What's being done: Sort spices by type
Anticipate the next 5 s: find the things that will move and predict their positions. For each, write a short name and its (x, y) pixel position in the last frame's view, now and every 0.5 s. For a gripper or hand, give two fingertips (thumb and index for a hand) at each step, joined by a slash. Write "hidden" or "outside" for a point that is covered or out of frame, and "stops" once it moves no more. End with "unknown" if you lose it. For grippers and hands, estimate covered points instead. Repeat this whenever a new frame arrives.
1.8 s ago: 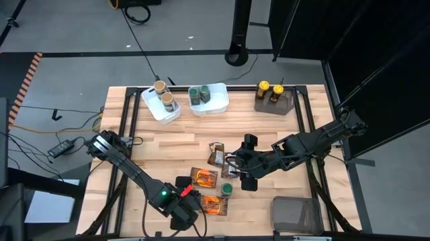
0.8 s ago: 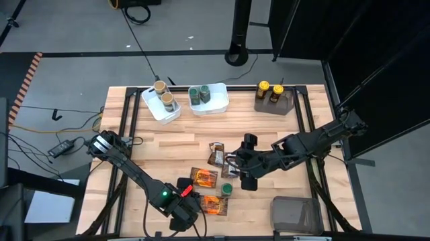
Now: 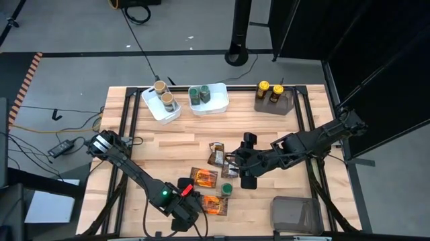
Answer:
tan-lidded spice jar: hidden hidden hidden (175, 125) (168, 112) (157, 94) hidden hidden hidden (157, 107) (157, 107)
robot's left gripper: (194, 198)/(192, 212) (191, 194)/(190, 208) (186, 181)/(185, 196) (182, 134)/(185, 148) (146, 85)/(156, 93) (148, 86)/(158, 92) (147, 88)/(156, 93) (151, 95)/(158, 101) (151, 95)/(160, 103) (151, 89)/(159, 100) (161, 100)/(167, 114)
robot's right gripper: (230, 168)/(232, 154) (231, 168)/(232, 155) (231, 166)/(231, 153) (230, 160)/(231, 147) (227, 147)/(229, 135) (223, 138)/(227, 126) (223, 136)/(227, 125) (223, 132)/(227, 121) (223, 132)/(227, 121) (222, 132)/(226, 121) (219, 158)/(220, 145)

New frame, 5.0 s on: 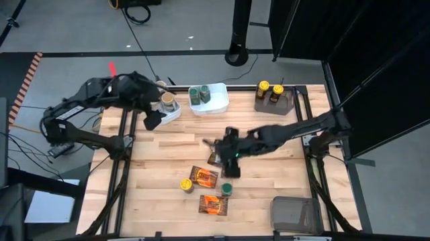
green-lidded spice jar: (226, 191) hidden hidden hidden hidden hidden hidden hidden hidden hidden (214, 96)
human hand: outside outside outside outside outside outside outside outside (242, 237)/(246, 228) (239, 234)/(244, 221) (236, 232)/(241, 215)
robot's left gripper: (160, 100)/(167, 114) (160, 99)/(168, 112) (160, 99)/(168, 111) (160, 99)/(167, 112) (159, 99)/(167, 112) (158, 98)/(166, 111) (157, 94)/(165, 107) (159, 91)/(168, 104) (158, 89)/(168, 101) stops
robot's right gripper: (218, 161)/(219, 148) (223, 193)/(220, 179) (221, 198)/(219, 183) (223, 195)/(222, 180) (226, 191)/(225, 182) (222, 174)/(221, 164) (214, 104)/(218, 96) (220, 80)/(224, 74) (217, 92)/(220, 85) (213, 99)/(216, 93) (212, 94)/(217, 81)

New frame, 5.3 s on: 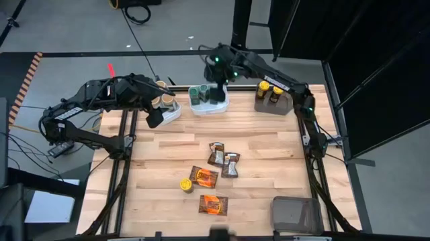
yellow-lidded spice jar: (187, 185) (187, 185) (187, 185) hidden hidden hidden hidden (234, 108) (266, 96) (279, 94) (281, 98)
robot's left gripper: (161, 93)/(168, 108) (161, 91)/(168, 106) (160, 91)/(167, 106) (156, 93)/(164, 107) (156, 93)/(164, 107) (156, 93)/(164, 107) (157, 92)/(165, 106) (156, 89)/(164, 103) (159, 85)/(168, 98) (163, 78)/(174, 90) (161, 78)/(172, 91)
robot's right gripper: (207, 93)/(209, 81) (189, 149)/(185, 134) (180, 188)/(175, 172) (182, 193)/(178, 178) (184, 189)/(180, 173) (186, 189)/(182, 175) (185, 184)/(183, 174) (205, 136)/(204, 125) (261, 96)/(267, 87) (280, 93)/(288, 88) (279, 96)/(287, 93)

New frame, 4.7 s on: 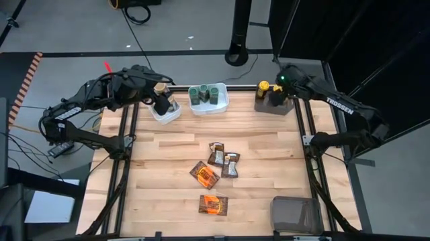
yellow-lidded spice jar: (281, 94) (282, 101) stops
brown packet with white label: (230, 165) (230, 165) (230, 165) (230, 165) (230, 165) (230, 165) (231, 163) (242, 162) (277, 199) hidden hidden
robot's left gripper: (162, 77)/(173, 90) (161, 78)/(172, 91) (161, 77)/(172, 91) (161, 77)/(172, 91) (161, 77)/(172, 91) (161, 78)/(171, 91) (159, 81)/(168, 94) (161, 83)/(170, 97) (166, 88)/(175, 102) stops
robot's right gripper: (279, 93)/(287, 89) (279, 98)/(287, 96) (278, 102)/(287, 100) (274, 94)/(288, 89) (238, 121)/(243, 110) (230, 156)/(232, 143) (231, 161)/(233, 154) (241, 152)/(241, 152) (284, 195)/(284, 195) (295, 211)/(296, 209) (293, 213)/(296, 206)

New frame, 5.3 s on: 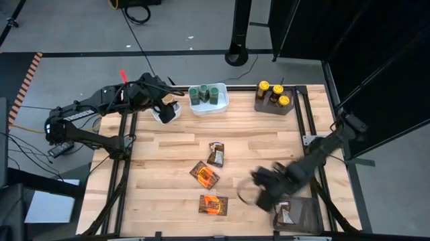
brown packet with white label: (216, 155) (216, 155) hidden hidden hidden hidden (297, 214) stops
robot's right gripper: (262, 196)/(267, 187) (219, 159)/(219, 147) (212, 163)/(210, 147) (223, 157)/(223, 151) (228, 149)/(228, 148) (280, 188)/(280, 187) (306, 212)/(307, 211) (300, 216)/(303, 213) (253, 192)/(258, 185) (215, 178)/(219, 164) (209, 181)/(212, 165)

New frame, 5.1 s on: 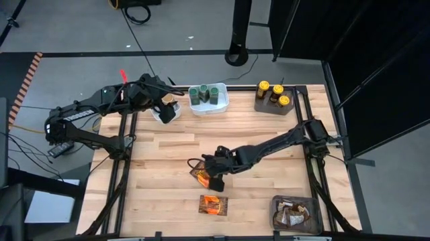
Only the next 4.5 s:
orange and brown packet: (205, 175) (206, 174) (207, 173) hidden (298, 214) (293, 218) (291, 218) stops
robot's right gripper: (208, 179)/(212, 163) (207, 181)/(212, 168) (211, 177)/(211, 176) (242, 180)/(242, 180) (307, 211)/(307, 211) (308, 221)/(311, 218) (270, 211)/(275, 202) (225, 200)/(225, 184) (214, 216)/(213, 200) (214, 210)/(215, 200)

